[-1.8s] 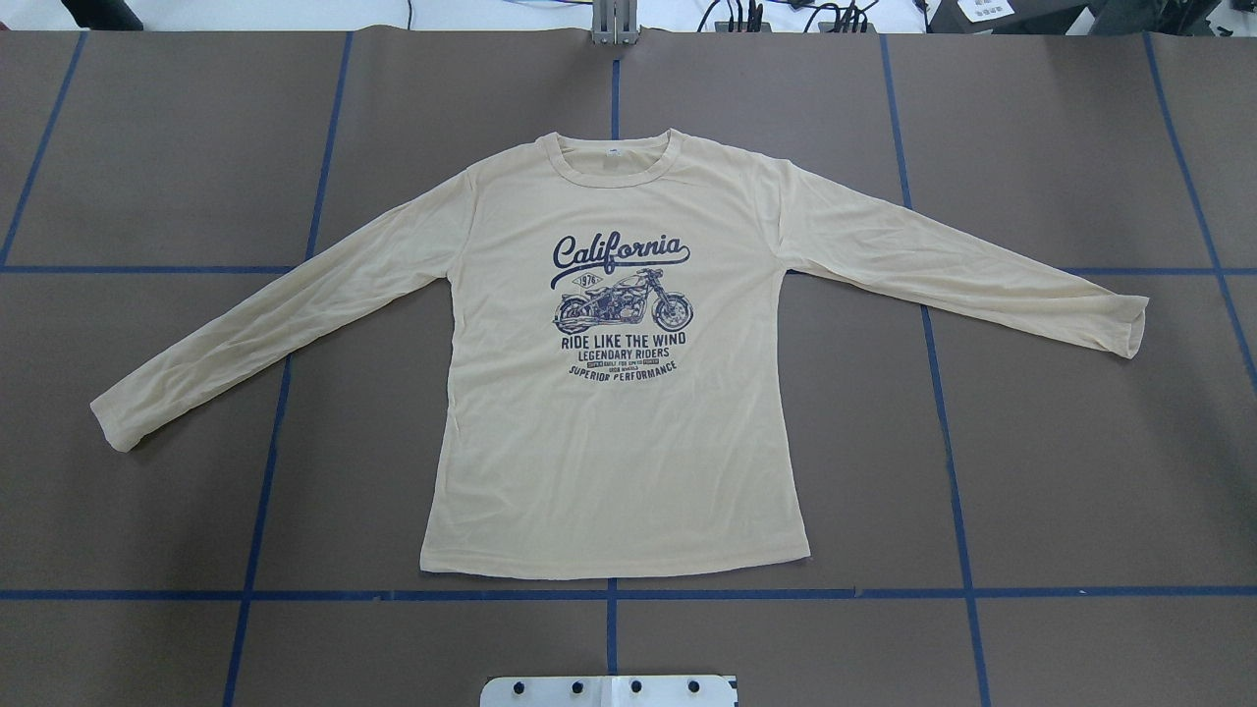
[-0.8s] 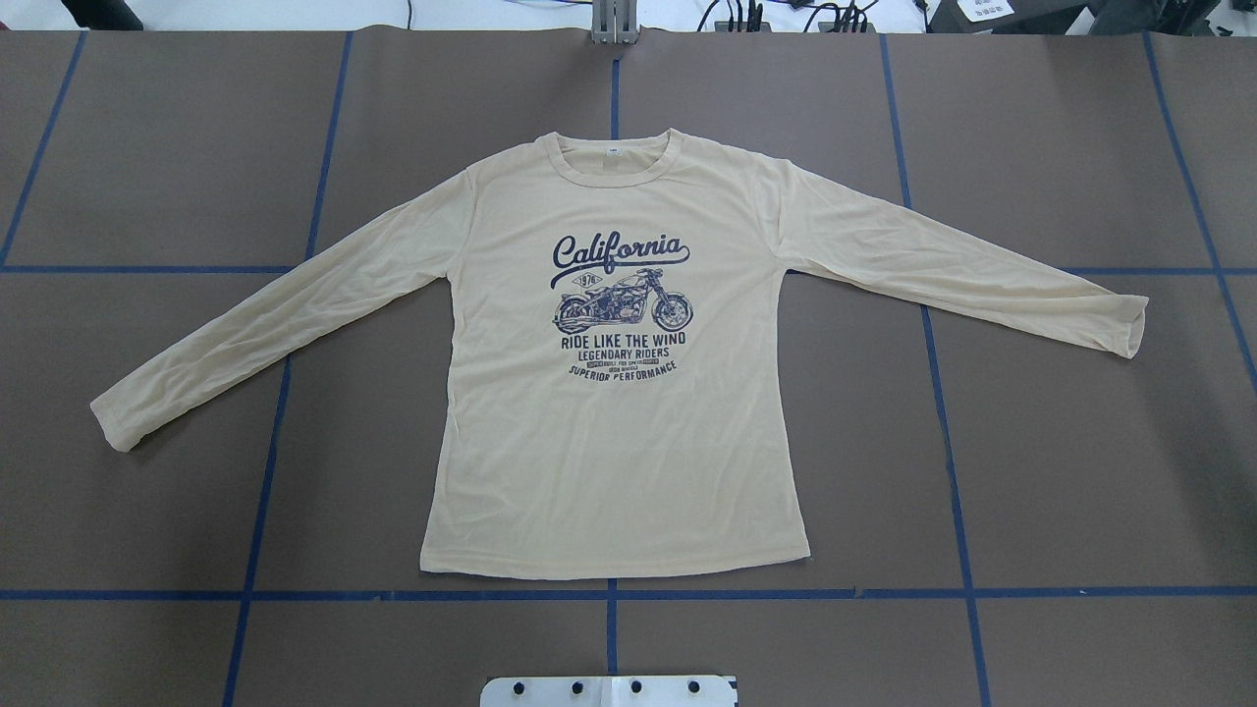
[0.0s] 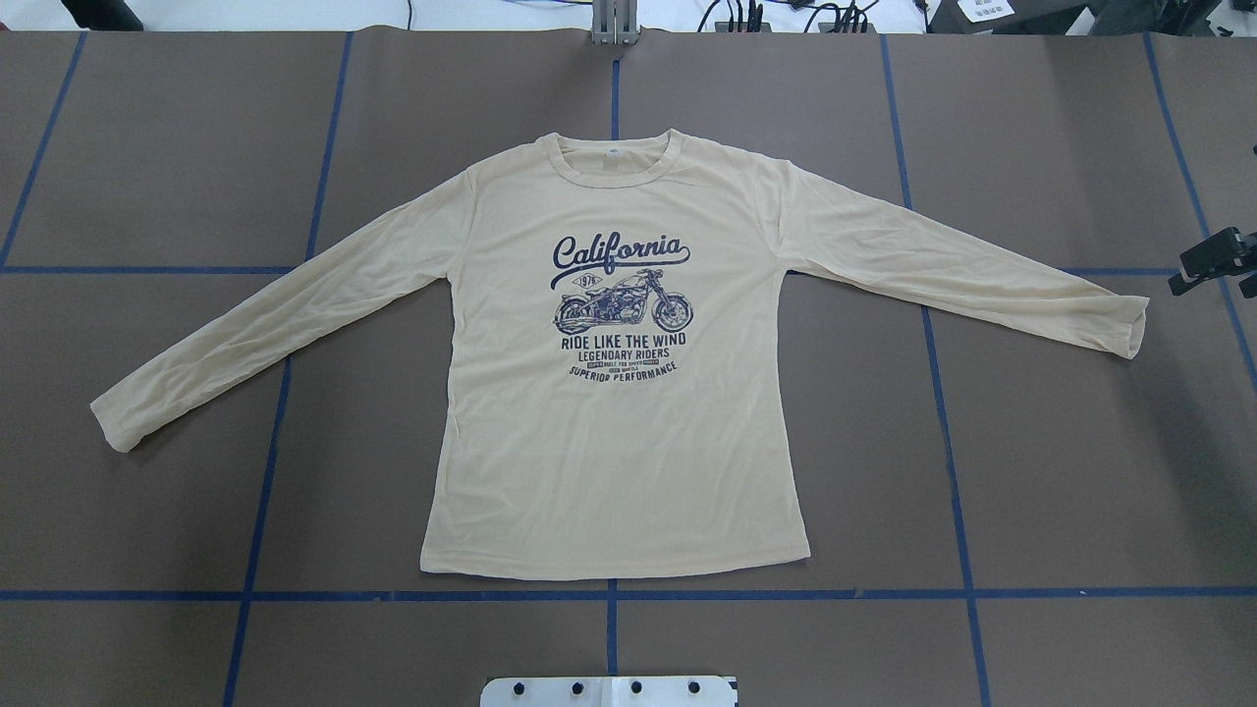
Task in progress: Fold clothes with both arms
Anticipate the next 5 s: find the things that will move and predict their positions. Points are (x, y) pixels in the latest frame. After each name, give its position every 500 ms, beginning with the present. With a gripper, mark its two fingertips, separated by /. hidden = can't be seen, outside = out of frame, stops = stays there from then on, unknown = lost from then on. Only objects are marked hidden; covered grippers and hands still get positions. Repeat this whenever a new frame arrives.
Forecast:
cream long-sleeve printed shirt: (613, 344) (613, 344) (613, 344) (613, 344) (613, 344) (613, 344) (613, 344) (613, 344) (608, 344) (596, 344) (584, 344)
robot's right gripper: (1177, 289)/(1243, 292) (1161, 295)/(1227, 298) (1133, 298)/(1199, 299) (1114, 282)/(1180, 288) (1110, 276)/(1172, 285) (1121, 288)/(1180, 298) (1119, 291)/(1170, 301) (1125, 298)/(1126, 298) (1091, 251)/(1092, 252) (849, 185)/(850, 186) (616, 99)/(617, 100)

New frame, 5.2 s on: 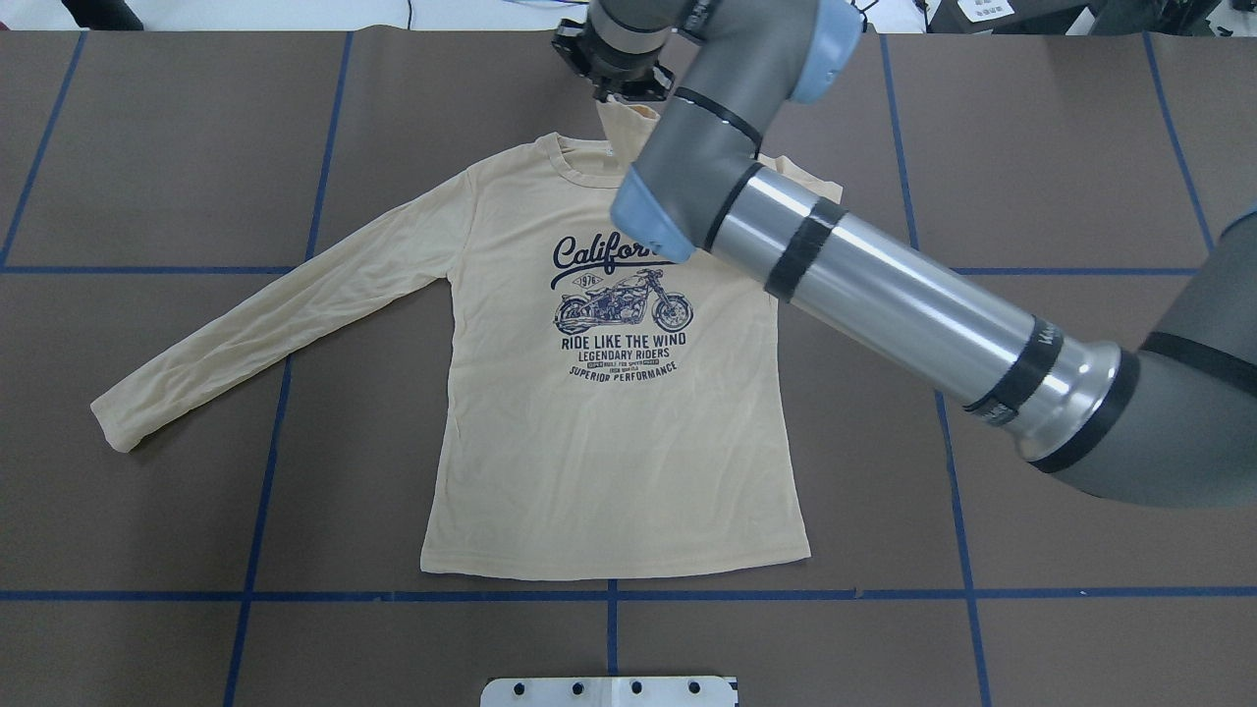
robot's left gripper: outside outside outside outside outside (23, 318)/(75, 331) (47, 347)/(102, 356) (62, 365)/(118, 376) (62, 386)/(117, 396) (78, 396)/(111, 402) (97, 401)/(99, 401)
robot's right gripper: (554, 89)/(555, 89) (462, 100)/(464, 101) (434, 152)/(442, 156) (385, 139)/(445, 166) (386, 120)/(463, 158) (544, 149)/(616, 184) (641, 167)/(712, 203) (662, 174)/(733, 211) stops

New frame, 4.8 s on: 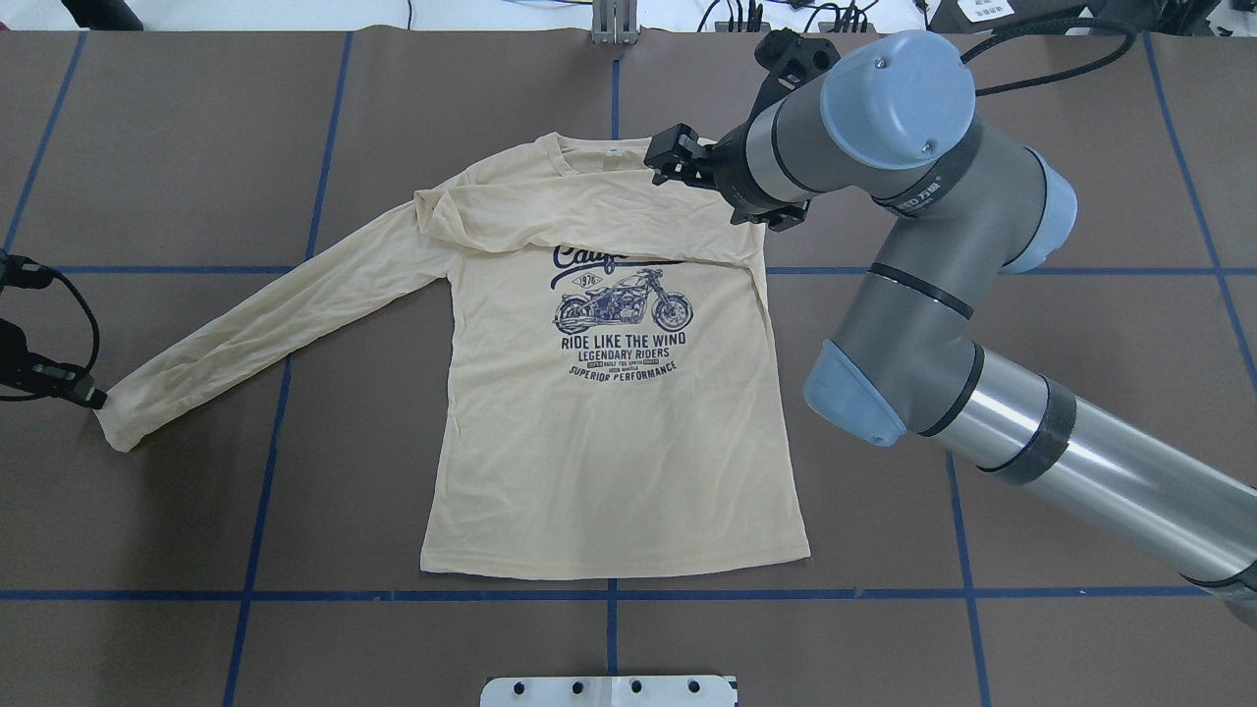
robot's left gripper: (84, 398)/(109, 402) (108, 403)/(108, 403) (103, 409)/(104, 410) (84, 405)/(109, 409) (88, 404)/(112, 408) (90, 401)/(115, 406) (92, 401)/(115, 405) (97, 401)/(113, 404) (109, 400)/(109, 400) (151, 370)/(152, 371) (356, 265)/(357, 265)
robot's right gripper: (661, 178)/(732, 214) (663, 177)/(734, 214) (682, 181)/(752, 217) (683, 180)/(753, 217) (683, 181)/(754, 217) (684, 182)/(755, 218) (685, 183)/(755, 219) (685, 184)/(756, 220) (686, 184)/(756, 221) (710, 185)/(780, 220) (860, 203)/(932, 226)

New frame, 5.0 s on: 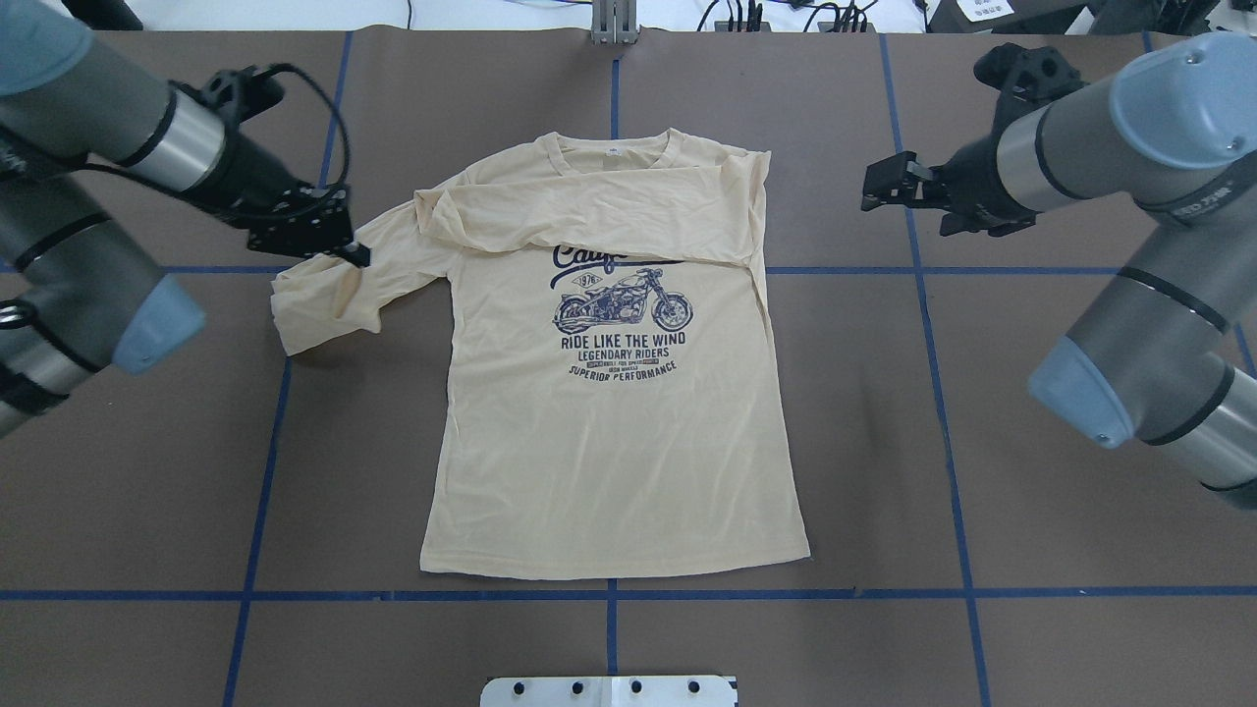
cream long-sleeve printed shirt: (587, 352) (605, 356) stops
robot's left gripper: (373, 257)/(374, 257) (602, 129)/(602, 129) (718, 118)/(718, 118) (758, 149)/(760, 148) (751, 190)/(789, 165) (629, 275)/(690, 240) (489, 319)/(547, 304) (445, 329)/(502, 318) (443, 328)/(501, 317) (442, 327)/(499, 315) (428, 336)/(486, 319)
robot's right gripper: (870, 204)/(943, 226) (1003, 224)/(1079, 235) (1074, 236)/(1151, 245) (1076, 240)/(1151, 248) (1056, 234)/(1128, 246) (920, 286)/(985, 319) (791, 429)/(852, 471) (765, 514)/(828, 554) (766, 529)/(827, 567) (779, 537)/(815, 560) (794, 548)/(796, 549)

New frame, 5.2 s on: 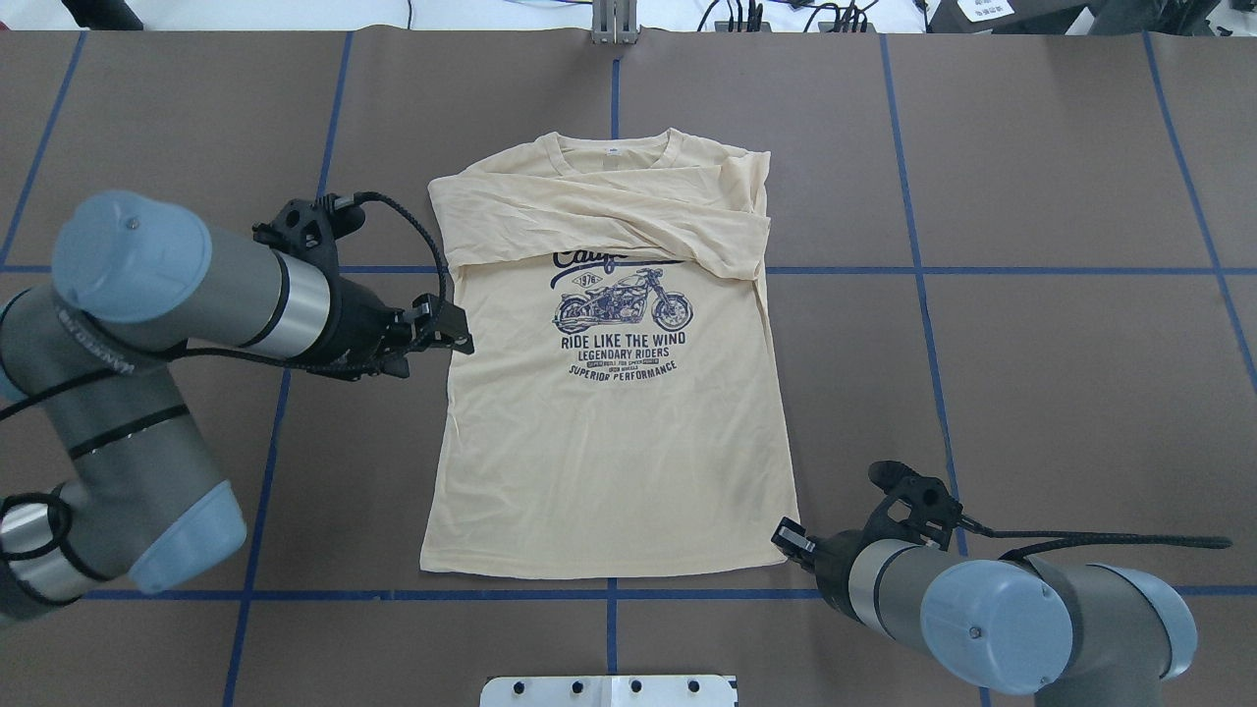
cream long-sleeve printed shirt: (613, 359) (613, 359) (613, 359) (613, 359) (613, 359) (613, 359) (613, 359) (619, 373) (636, 414) (636, 380) (637, 338)
robot's left gripper: (413, 363)/(472, 343) (407, 505)/(466, 479) (416, 574)/(468, 551) (409, 576)/(454, 556) (410, 575)/(448, 559) (415, 574)/(443, 561) (426, 570)/(438, 565) (437, 572)/(437, 572) (432, 603)/(432, 603) (437, 574)/(438, 574) (454, 389)/(455, 389)
robot's right gripper: (792, 549)/(794, 550) (799, 550)/(801, 551) (801, 550)/(802, 551) (805, 550)/(806, 550) (805, 549)/(806, 550) (805, 548)/(806, 549) (805, 547)/(806, 548) (818, 572)/(819, 572) (841, 640)/(842, 641) (858, 582)/(860, 583) (827, 377)/(828, 378)

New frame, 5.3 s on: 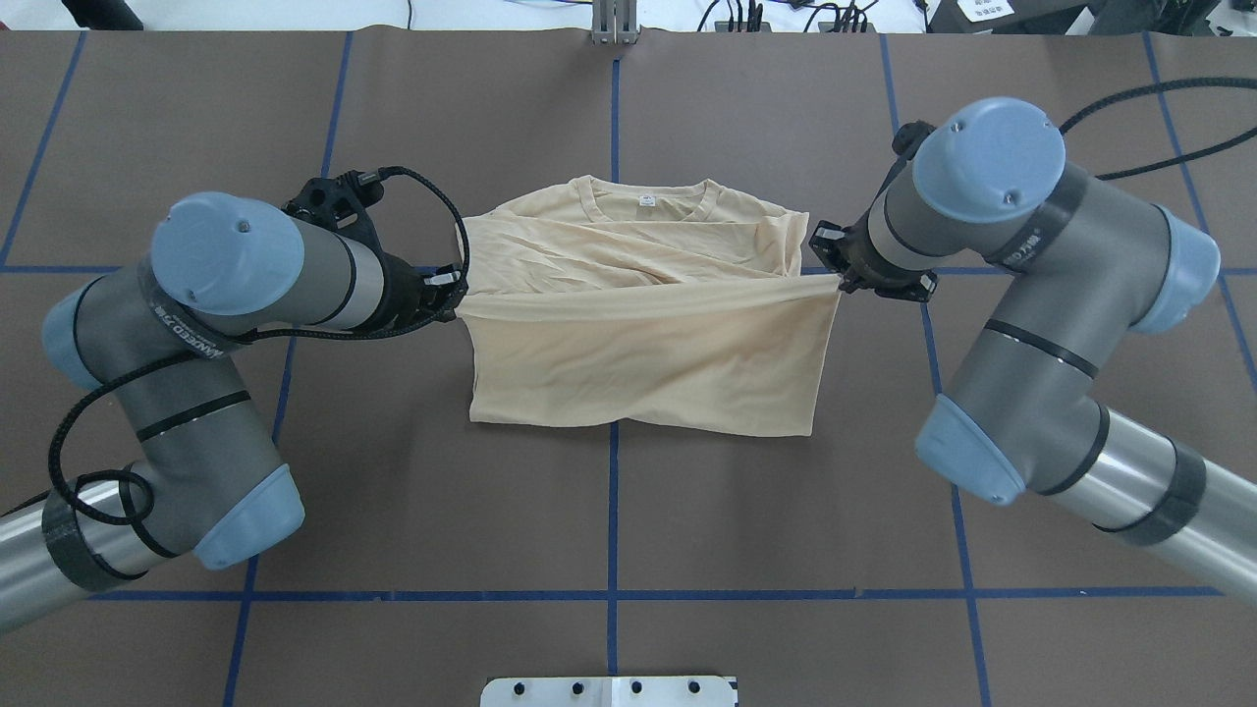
cream long-sleeve printed shirt: (638, 308) (638, 299) (638, 290) stops
robot's left gripper: (449, 310)/(449, 310) (470, 245)/(470, 245) (481, 215)/(481, 215) (466, 191)/(466, 191) (467, 189)/(467, 189) (457, 184)/(469, 179) (445, 167)/(472, 155) (414, 163)/(440, 150) (401, 144)/(428, 130) (393, 141)/(420, 127) (389, 140)/(415, 126)
robot's right gripper: (847, 284)/(849, 284) (828, 225)/(829, 225) (801, 204)/(802, 205) (805, 197)/(807, 197) (801, 195)/(803, 195) (774, 177)/(800, 187) (769, 162)/(832, 194) (796, 245)/(854, 290) (779, 308)/(834, 355) (775, 331)/(829, 375) (779, 342)/(822, 377)

